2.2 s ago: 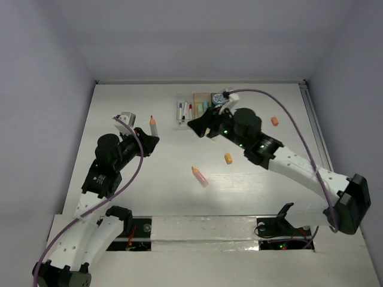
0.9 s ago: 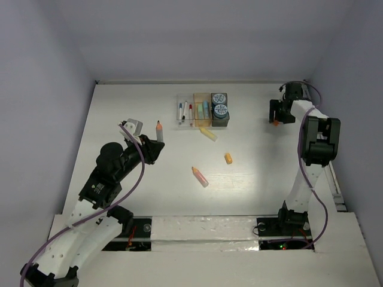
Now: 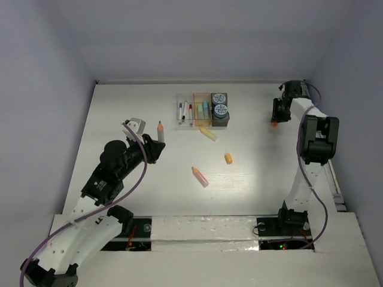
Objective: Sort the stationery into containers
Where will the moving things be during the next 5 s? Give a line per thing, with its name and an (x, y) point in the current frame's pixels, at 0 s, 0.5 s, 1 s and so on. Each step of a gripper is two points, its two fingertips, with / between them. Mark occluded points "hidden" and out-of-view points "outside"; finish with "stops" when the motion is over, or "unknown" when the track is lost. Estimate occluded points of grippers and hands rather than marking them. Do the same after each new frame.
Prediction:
grey highlighter with orange tip: (161, 133) (163, 134) (166, 136) (166, 136) (165, 136) (162, 135) (158, 135) (157, 144) (158, 153) (182, 131) (205, 108)
dark orange cap: (274, 123) hidden (165, 120) (163, 118) (163, 120) (161, 122) (158, 124) (157, 134) (159, 144) (177, 126) hidden
robot's left gripper: (161, 142)/(164, 143) (164, 143)/(166, 144) (166, 145)/(168, 145) (166, 145)/(169, 146) (165, 144)/(167, 145) (163, 143)/(165, 143) (159, 144)/(161, 145) (156, 155)/(158, 156) (154, 164)/(157, 164) (144, 136)/(164, 141) (147, 137)/(167, 141)
robot's right gripper: (271, 121)/(276, 121) (202, 109)/(206, 108) (164, 116)/(167, 115) (161, 111)/(165, 111) (160, 115)/(164, 114) (159, 118)/(163, 117) (153, 123)/(158, 122) (154, 139)/(158, 137) (154, 147)/(157, 146) (182, 110)/(185, 110) (203, 91)/(207, 91)

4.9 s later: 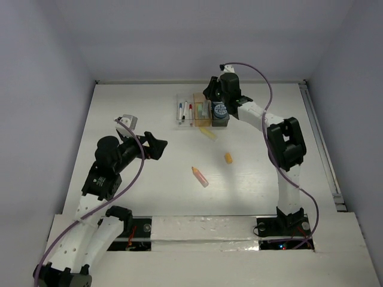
yellow highlighter: (208, 134) (208, 134) (208, 134) (208, 134) (202, 135) (194, 143) (194, 143) (190, 138) (175, 121) (160, 126) (155, 127)
robot's left gripper: (147, 137)/(166, 141) (148, 136)/(167, 141) (146, 136)/(166, 140) (144, 136)/(164, 139) (145, 136)/(165, 140) (145, 136)/(165, 140) (145, 136)/(165, 139) (148, 136)/(166, 140) (154, 137)/(169, 142) (158, 136)/(164, 138) (159, 138)/(161, 138)
robot's right gripper: (203, 92)/(207, 92) (197, 94)/(212, 94) (207, 117)/(218, 114) (210, 138)/(221, 134) (205, 138)/(209, 135) (190, 148)/(200, 145) (188, 143)/(194, 140) (191, 141)/(195, 139) (171, 112)/(175, 111) (153, 124)/(156, 122) (152, 125)/(157, 123)

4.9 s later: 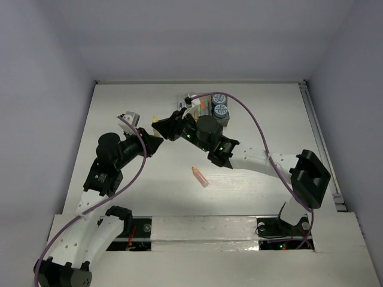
yellow highlighter: (157, 128) (150, 126) (137, 124) stops
yellow cap: hidden hidden (150, 145) hidden hidden hidden hidden hidden hidden (187, 155) (187, 154)
robot's left gripper: (159, 137)/(161, 137) (153, 135)/(156, 136) (143, 133)/(145, 133) stops
robot's right gripper: (153, 123)/(156, 122) (165, 128)/(173, 124) (156, 148)/(167, 144) (144, 150)/(159, 144) (146, 146)/(154, 143) (172, 156)/(175, 153) (184, 159)/(195, 147) (178, 162)/(188, 154) (176, 171)/(187, 164) (179, 159)/(191, 154) (178, 156)/(190, 151)

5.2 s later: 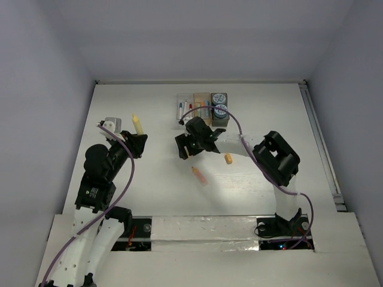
yellow highlighter: (138, 125) (138, 125) (139, 126) (147, 127) (157, 129) (160, 130) (159, 130) (158, 129) (157, 130) (159, 133) (162, 137)
yellow cap: (187, 154) hidden hidden hidden (173, 104) (157, 111) (157, 111) (157, 112) (156, 118) (158, 123) (163, 127)
robot's left gripper: (143, 134)/(145, 134) (143, 134)/(146, 134) (143, 134)/(146, 134) (152, 136)/(154, 136) (162, 140)/(164, 141) (164, 140)/(165, 141) (163, 140)/(165, 140) (161, 139)/(163, 140) (160, 139)/(162, 140) (160, 150)/(162, 151) (163, 158)/(165, 158)
robot's right gripper: (180, 156)/(191, 150) (183, 157)/(191, 148) (182, 154)/(185, 151) (181, 128)/(185, 125) (164, 107)/(168, 106) (153, 111)/(157, 109) (154, 110)/(158, 109) (153, 112)/(157, 111) (151, 118)/(155, 117) (154, 132)/(158, 131) (160, 141)/(163, 140)

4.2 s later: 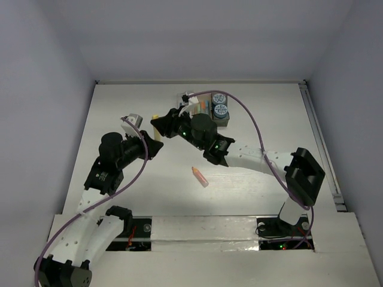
yellow highlighter: (157, 131) (160, 135) (163, 139) (171, 137) (194, 115) (200, 112) stops
yellow cap: (156, 120) (160, 124) (165, 129) (173, 127) (197, 103) (201, 101) (200, 104) stops
pink highlighter with amber tip: (200, 177) (200, 177) (200, 177) (200, 177) (200, 177) (200, 177) (200, 177) (200, 177) (200, 177) (200, 176) (194, 169)
robot's left gripper: (159, 141)/(161, 142) (161, 157)/(163, 157) (163, 154)/(165, 155) (164, 153)/(166, 153) (149, 131)/(168, 137) (148, 141)/(167, 147) (147, 140)/(166, 147) (147, 140)/(166, 147) (146, 140)/(165, 146) (147, 140)/(165, 146) (151, 142)/(165, 147)
robot's right gripper: (151, 121)/(155, 120) (157, 139)/(160, 138) (160, 137)/(163, 137) (164, 137)/(167, 137) (190, 110)/(193, 110) (198, 94)/(203, 94) (193, 102)/(208, 100) (192, 144)/(204, 138) (198, 180)/(211, 172) (195, 173)/(200, 170) (188, 157)/(192, 154)

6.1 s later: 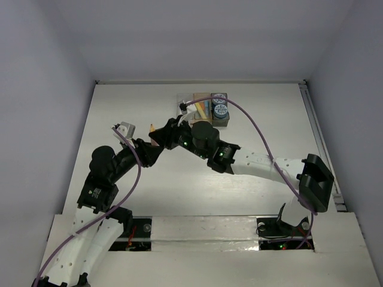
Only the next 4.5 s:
robot's right gripper: (150, 131)/(154, 130) (154, 134)/(164, 129) (197, 151)/(213, 149) (207, 162)/(223, 163) (212, 160)/(228, 162) (217, 157)/(234, 159) (218, 153)/(232, 154) (223, 150)/(231, 150) stops

